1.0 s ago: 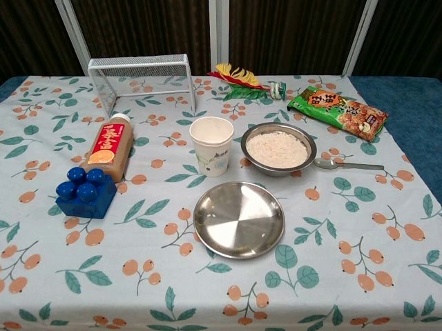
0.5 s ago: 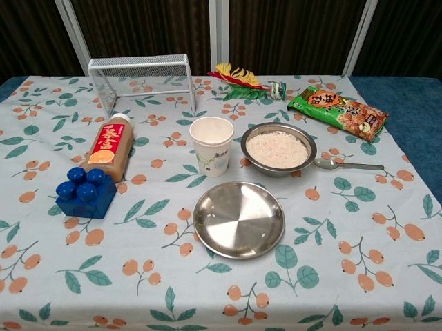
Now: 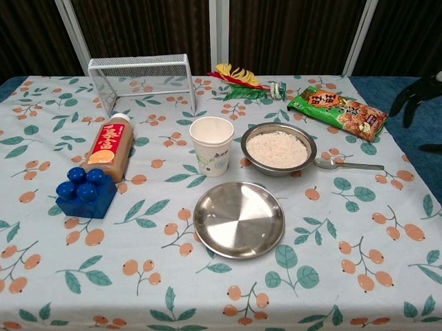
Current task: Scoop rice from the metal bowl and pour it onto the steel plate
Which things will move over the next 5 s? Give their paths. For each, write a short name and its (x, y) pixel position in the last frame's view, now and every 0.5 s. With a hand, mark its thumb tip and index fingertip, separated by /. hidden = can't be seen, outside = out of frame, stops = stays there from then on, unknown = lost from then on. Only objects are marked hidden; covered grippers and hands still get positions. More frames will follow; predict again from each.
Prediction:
metal spoon: (345, 165) (345, 165) (345, 165) (344, 164) (359, 149) (352, 117) (307, 130) (284, 140) (282, 141) (288, 125) (277, 101)
five-fingered robot hand: (420, 148)/(405, 126) (374, 166)/(372, 154) (365, 171)/(368, 161) (358, 173)/(364, 166) (375, 155)/(379, 148) (368, 116)/(369, 108) (323, 121)/(318, 116) (299, 128)/(291, 128) (297, 133)/(290, 131) (306, 120)/(302, 116) (295, 98)/(295, 90)

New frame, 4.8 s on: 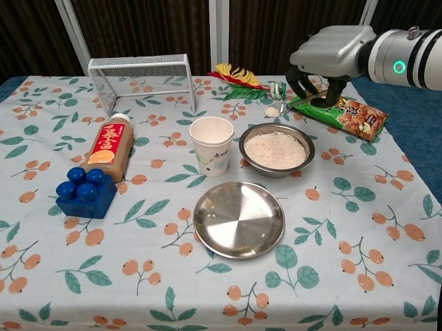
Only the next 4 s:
metal spoon: (294, 104) (250, 96) (230, 103) (216, 106) (210, 105) (221, 101) (235, 147) (235, 199) (233, 212)
five-fingered robot hand: (312, 102)/(313, 94) (269, 92)/(269, 84) (245, 91)/(238, 85) (226, 92)/(217, 87) (218, 91)/(208, 87) (238, 90)/(228, 85) (252, 136)/(245, 128) (251, 186)/(236, 171) (314, 154)/(287, 120)

